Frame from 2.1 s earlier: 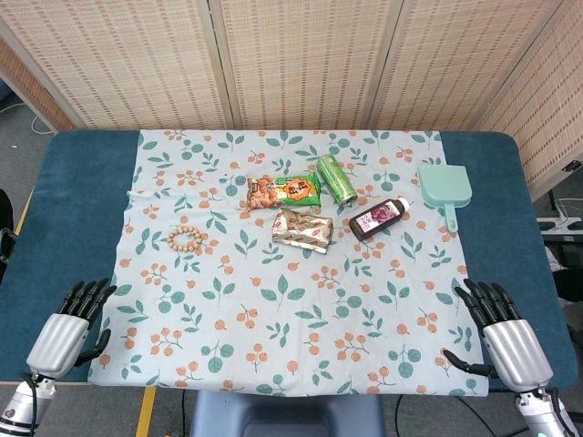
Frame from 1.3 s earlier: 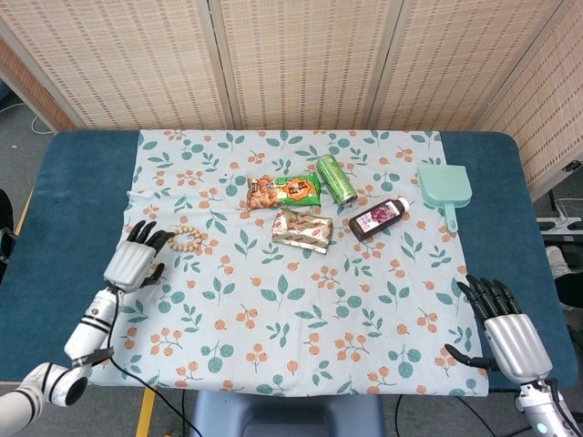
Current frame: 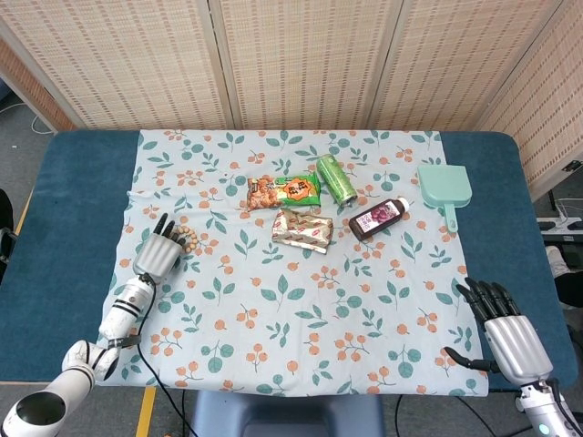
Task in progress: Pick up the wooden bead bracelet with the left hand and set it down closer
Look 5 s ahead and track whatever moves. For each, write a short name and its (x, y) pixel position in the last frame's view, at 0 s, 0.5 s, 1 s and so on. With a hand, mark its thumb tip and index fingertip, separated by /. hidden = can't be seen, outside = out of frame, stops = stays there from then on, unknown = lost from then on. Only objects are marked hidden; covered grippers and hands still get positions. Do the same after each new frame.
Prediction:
wooden bead bracelet: (183, 239) (182, 239) (181, 238) (171, 238) (165, 232) (157, 224) (165, 219) (160, 213) (148, 222) (156, 233) (159, 239)
left hand: (179, 256)/(185, 240) (179, 254)/(185, 237) (179, 252)/(185, 238) (176, 247)/(182, 232) (171, 236)/(177, 217) (156, 229)/(155, 217) (163, 217)/(157, 208) (162, 208)/(170, 223) (148, 219)/(158, 231) (148, 232)/(165, 242) (150, 236)/(168, 246)

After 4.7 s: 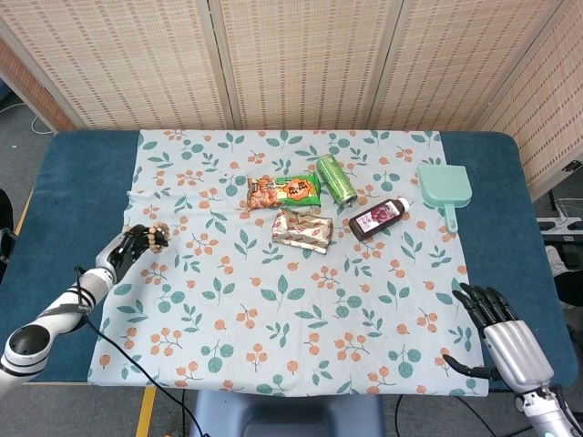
wooden bead bracelet: (159, 237) (160, 240) (161, 242) (164, 242) (162, 244) (167, 246) stops
left hand: (148, 234)/(168, 244) (152, 238)/(169, 248) (156, 239)/(171, 250) (159, 236)/(173, 249) (157, 243)/(171, 252) (159, 234)/(175, 250) (159, 238)/(177, 251) stops

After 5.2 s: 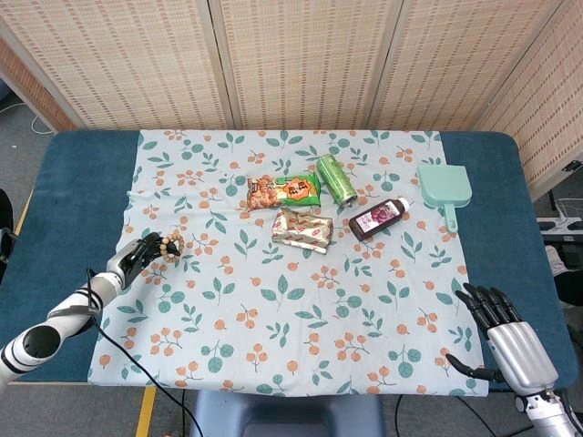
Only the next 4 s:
wooden bead bracelet: (171, 248) (171, 249) (171, 249) (172, 250) (173, 252) (170, 251) (172, 265) (183, 288) (182, 288)
left hand: (159, 235)/(179, 254) (164, 243)/(181, 256) (165, 246)/(179, 256) (165, 246)/(180, 257) (164, 248)/(181, 259) (161, 250)/(177, 259) (160, 271)/(173, 268) (164, 293)/(169, 269) (155, 291)/(158, 246)

